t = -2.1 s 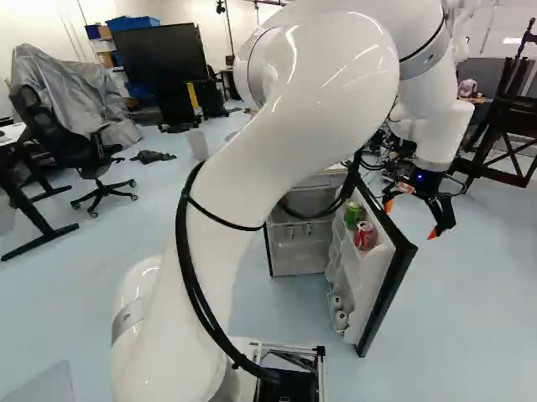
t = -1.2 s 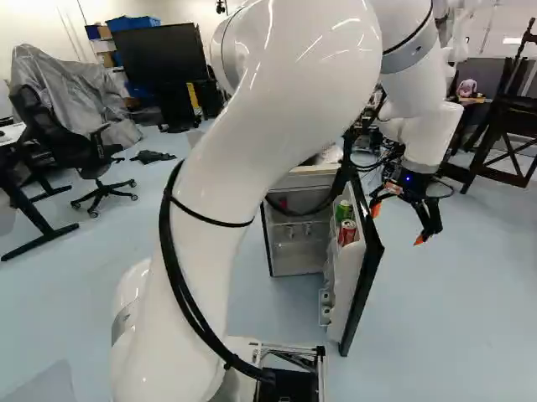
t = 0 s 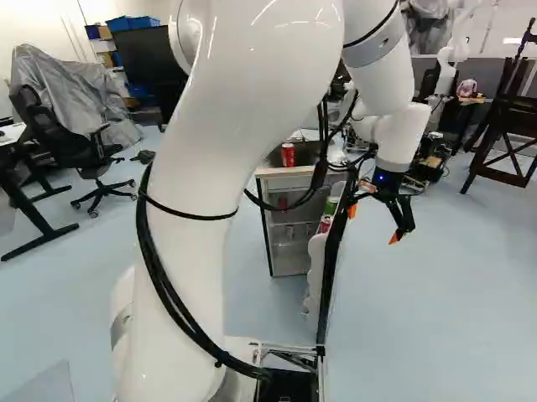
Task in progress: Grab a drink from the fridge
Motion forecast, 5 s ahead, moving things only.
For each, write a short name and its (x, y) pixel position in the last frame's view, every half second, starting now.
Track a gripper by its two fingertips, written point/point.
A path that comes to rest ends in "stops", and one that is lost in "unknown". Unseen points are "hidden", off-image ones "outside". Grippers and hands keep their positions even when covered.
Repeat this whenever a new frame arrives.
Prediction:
black mini fridge door: (331, 261) (325, 258) (322, 257) (319, 255) (316, 253) (314, 249) (313, 245) (311, 242) (310, 239) (309, 236) (307, 234)
gripper: (351, 219)/(389, 244) (341, 218)/(378, 243) (332, 219)/(368, 241) (322, 218)/(358, 239) (312, 218)/(348, 237) (305, 216)/(340, 235) (298, 215)/(333, 232) (293, 212)/(328, 227) (289, 209)/(324, 222) stops

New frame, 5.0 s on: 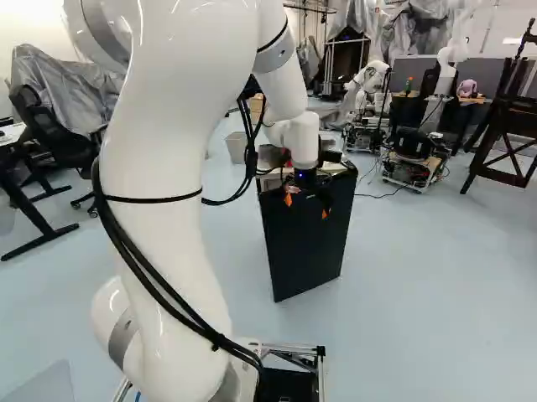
gripper: (289, 206)/(323, 219) (289, 202)/(323, 213) (293, 193)/(327, 204) (295, 188)/(329, 199) (292, 189)/(326, 200) (286, 190)/(322, 199) (279, 185)/(316, 191) (279, 183)/(314, 187) stops

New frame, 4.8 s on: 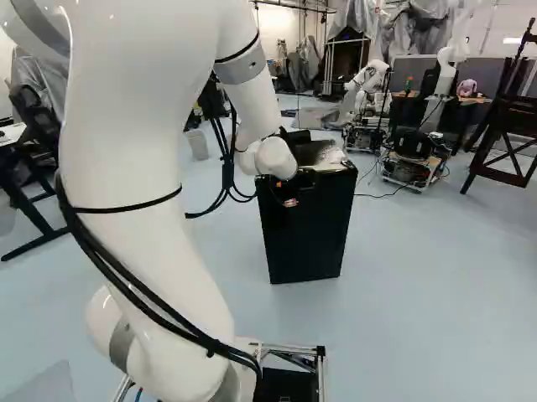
gripper: (279, 183)/(314, 186) (279, 184)/(314, 187) (279, 187)/(314, 189) (279, 186)/(314, 188) (279, 186)/(314, 188) (279, 185)/(314, 187) (278, 188)/(313, 190) (275, 184)/(311, 186) (272, 175)/(309, 177) (272, 164)/(307, 165) (272, 154)/(306, 155)

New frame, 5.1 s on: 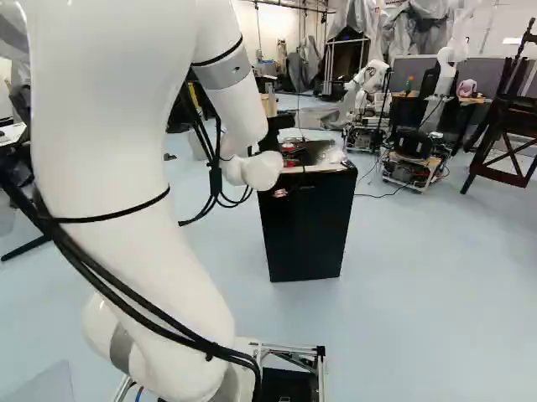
red soda can: (288, 155) (288, 155) (288, 155) (288, 155) (287, 155) (286, 153) (286, 148) (286, 143) (283, 146) (276, 152) (266, 161)
gripper: (272, 153)/(305, 154) (269, 148)/(302, 148) (270, 146)/(302, 146) (273, 149)/(302, 149) (276, 152)/(298, 152) (279, 150)/(294, 150) (279, 145)/(294, 145) (279, 140)/(293, 140) (276, 144)/(291, 144) (269, 149)/(284, 149) (260, 158)/(275, 158)

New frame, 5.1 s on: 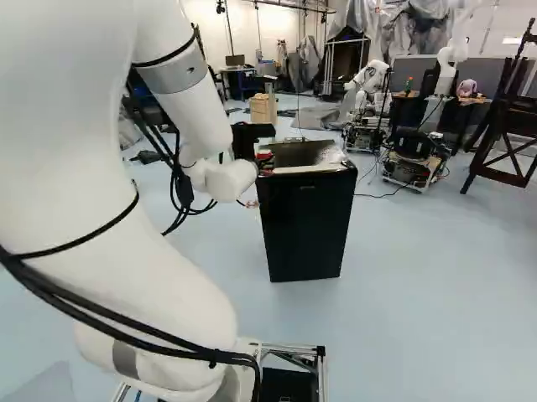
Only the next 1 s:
red soda can: (264, 163) (256, 181) (249, 193)
gripper: (258, 160)/(273, 160) (248, 177)/(265, 177) (241, 189)/(259, 189)

